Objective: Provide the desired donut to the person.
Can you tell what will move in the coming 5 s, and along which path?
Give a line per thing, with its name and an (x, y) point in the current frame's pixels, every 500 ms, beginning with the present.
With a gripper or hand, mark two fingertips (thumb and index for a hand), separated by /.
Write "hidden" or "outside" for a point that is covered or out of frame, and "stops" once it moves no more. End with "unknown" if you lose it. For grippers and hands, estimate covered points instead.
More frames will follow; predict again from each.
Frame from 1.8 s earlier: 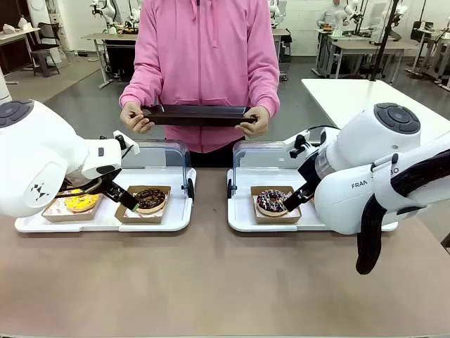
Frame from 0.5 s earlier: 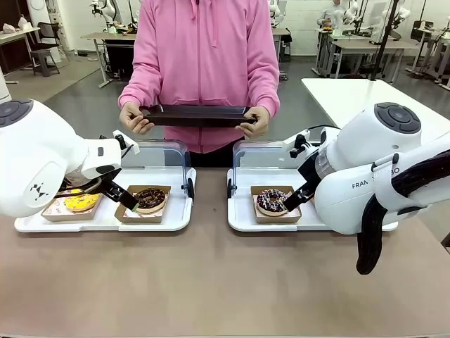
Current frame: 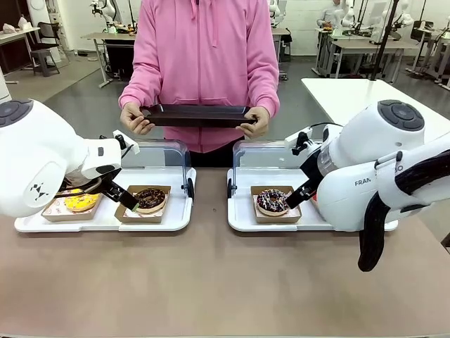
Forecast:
dark brown serving tray: (196, 116) (196, 116) (196, 116) (196, 116) (196, 116) (197, 117) (198, 117) (203, 117) (207, 118) stops
hand on the left: (142, 114)/(143, 119) (143, 115)/(143, 119) (143, 115)/(143, 119) (143, 115)/(143, 119) (143, 115)/(143, 119) (143, 116)/(144, 120) (145, 117)/(145, 121) (150, 119)/(148, 124) (156, 121)/(150, 127) (157, 117)/(152, 123) (158, 113)/(153, 119)
hand on the right: (245, 116)/(241, 125) (245, 116)/(241, 125) (245, 116)/(241, 125) (245, 116)/(241, 125) (245, 116)/(241, 125) (246, 117)/(242, 126) (254, 118)/(251, 127) (291, 123)/(299, 132) (328, 129)/(347, 137) (324, 129)/(344, 137) (320, 130)/(340, 138)
robot's left gripper: (135, 207)/(112, 192) (98, 184)/(78, 173) (28, 161)/(12, 152) (6, 160)/outside (9, 156)/outside stops
robot's right gripper: (314, 188)/(290, 204) (371, 157)/(353, 175) (425, 144)/(414, 164) (431, 148)/(424, 168) (421, 143)/(414, 163) stops

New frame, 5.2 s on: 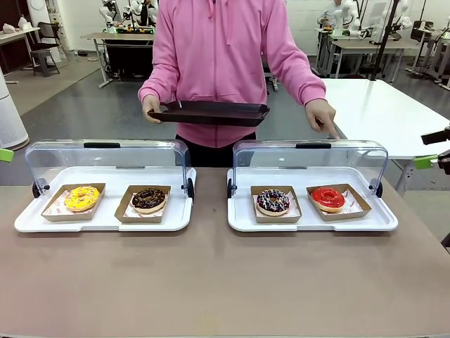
red donut in cardboard box: (338, 201) (338, 201) (338, 201) (338, 201) (338, 201) (338, 201) (339, 201) (342, 200) (355, 190) (359, 159) (355, 150)
dark brown serving tray: (210, 114) (200, 116) stops
hand on the left: (159, 111)/(154, 118) (149, 114)/(145, 121) stops
hand on the right: (319, 130)/(338, 139) (316, 131)/(338, 139) (316, 131)/(338, 139) (316, 131)/(338, 139) (316, 131)/(338, 139) (316, 131)/(338, 139) (316, 131)/(338, 139) (314, 130)/(338, 139) (270, 122)/(273, 129) (250, 119)/(253, 128) (251, 122)/(256, 127)
robot's right gripper: (421, 141)/(413, 163) (365, 172)/(365, 196) (363, 203)/(373, 226) (361, 203)/(372, 227) (358, 200)/(368, 224) (356, 207)/(363, 224) (358, 216)/(360, 220) (362, 213)/(363, 214) (386, 209)/(387, 210) (395, 172)/(395, 173) (395, 166)/(396, 167)

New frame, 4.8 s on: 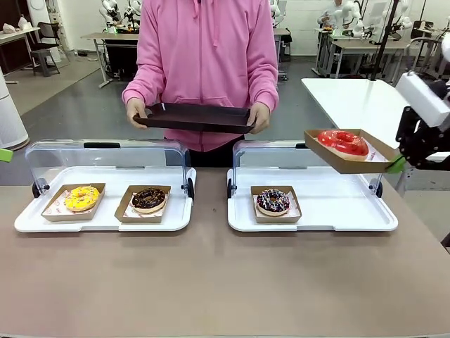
red donut in cardboard box: (354, 151) (357, 148) (359, 147) (359, 147) (359, 147) (326, 121) (283, 93) (248, 97) (237, 115) (239, 119) (240, 124)
dark brown serving tray: (195, 118) (201, 119) (206, 122) (209, 130) stops
hand on the left: (146, 117)/(142, 124) (153, 114)/(147, 121) (151, 116)/(146, 123) (140, 120)/(143, 129) (135, 120)/(144, 127) stops
hand on the right: (248, 125)/(253, 130) (254, 118)/(259, 123) (266, 118)/(274, 123) (276, 127)/(284, 133) stops
robot's right gripper: (389, 170)/(390, 171) (396, 167)/(397, 168) (396, 168)/(396, 169) (396, 168)/(396, 169) (396, 168)/(396, 169) (391, 160)/(391, 161) (297, 102)/(298, 103) (263, 110)/(263, 111) (255, 126)/(255, 126) (256, 127)/(257, 138) (256, 118)/(258, 138)

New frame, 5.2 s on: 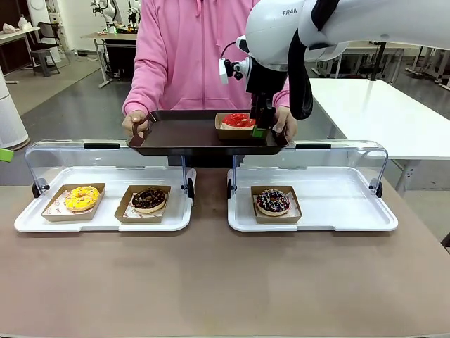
red donut in cardboard box: (240, 125) (241, 125) (237, 117) (235, 115) stops
dark brown serving tray: (209, 132) (209, 132) (207, 123) (208, 119) stops
hand on the left: (135, 120)/(144, 127) (134, 120)/(144, 127) (138, 111)/(144, 118) (153, 110)/(151, 118) (159, 112)/(152, 119) (159, 114)/(151, 119) (159, 114)/(150, 119) (159, 114)/(150, 119) (159, 114)/(150, 119) (158, 115)/(150, 120) (158, 117)/(150, 122)
hand on the right: (276, 130)/(285, 136) (276, 130)/(285, 136) (271, 122)/(279, 128) (267, 119)/(271, 126) (265, 118)/(269, 125) (262, 120)/(269, 124) stops
robot's right gripper: (254, 116)/(257, 136) (251, 109)/(255, 130) (252, 106)/(255, 126) (251, 106)/(255, 126) (251, 106)/(255, 126) (257, 100)/(260, 120) (284, 87)/(287, 106) (349, 109)/(345, 131) (385, 122)/(384, 143) (398, 131)/(399, 151) (408, 129)/(406, 149)

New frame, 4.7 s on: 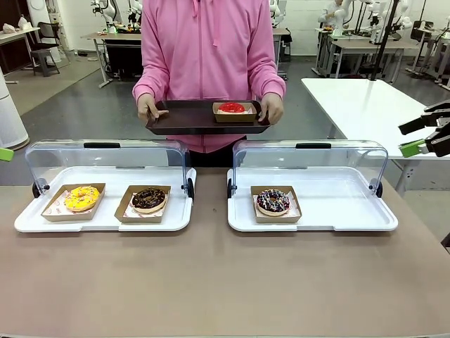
red donut in cardboard box: (235, 112) (235, 113) (241, 113) (247, 113) (240, 113) (233, 113) stops
dark brown serving tray: (208, 118) (209, 119) (215, 119) (221, 118) (214, 119) (206, 119) stops
hand on the left: (158, 115)/(150, 120) (158, 118)/(150, 123) (126, 122)/(111, 131) (86, 125)/(62, 140) (84, 124)/(62, 140) (81, 123)/(61, 141) (85, 125)/(61, 140) (89, 128)/(61, 140) stops
hand on the right: (259, 120)/(269, 123) (261, 120)/(270, 122) (266, 121)/(274, 122) (272, 121)/(280, 123) (265, 121)/(273, 123) (258, 122)/(267, 123) stops
robot's left gripper: (11, 157)/outside (11, 157)/outside (11, 157)/outside (11, 157)/outside (11, 157)/outside (11, 157)/outside (11, 157)/outside (35, 181)/(28, 167) (25, 207)/(37, 185) (8, 209)/(31, 188) (24, 218)/(46, 197)

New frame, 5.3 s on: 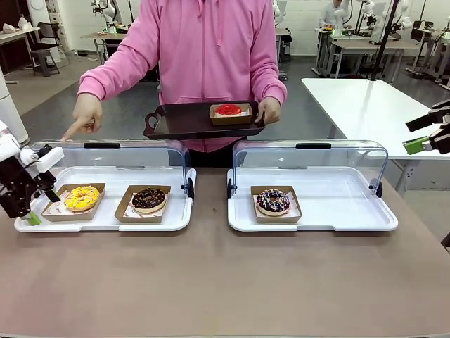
yellow donut in cardboard box: (75, 202) (75, 202) (75, 202) (76, 200) (78, 199) (73, 201) (48, 199) (22, 187) (12, 176) (4, 168) (4, 168)
hand on the left: (89, 129)/(61, 140) (90, 130)/(61, 140) (90, 130)/(61, 140) (88, 128)/(61, 140) (85, 127)/(62, 141) (89, 125)/(70, 135) (124, 119)/(115, 120) (154, 119)/(147, 123) (155, 116)/(148, 121) (154, 113)/(149, 120) (149, 110)/(146, 120)
hand on the right: (256, 121)/(265, 123) (255, 122)/(264, 124) (255, 122)/(264, 124) (255, 122)/(264, 124) (255, 121)/(264, 123) (255, 121)/(264, 123) (256, 120)/(266, 122) (255, 119)/(266, 123) (254, 117)/(265, 124) (252, 114)/(264, 125) (250, 108)/(263, 123)
robot's left gripper: (37, 224)/(56, 202) (44, 220)/(60, 197) (53, 217)/(58, 208) (57, 213)/(57, 212) (58, 213)/(59, 213) (51, 214)/(52, 214) (16, 218)/(17, 217) outside outside stops

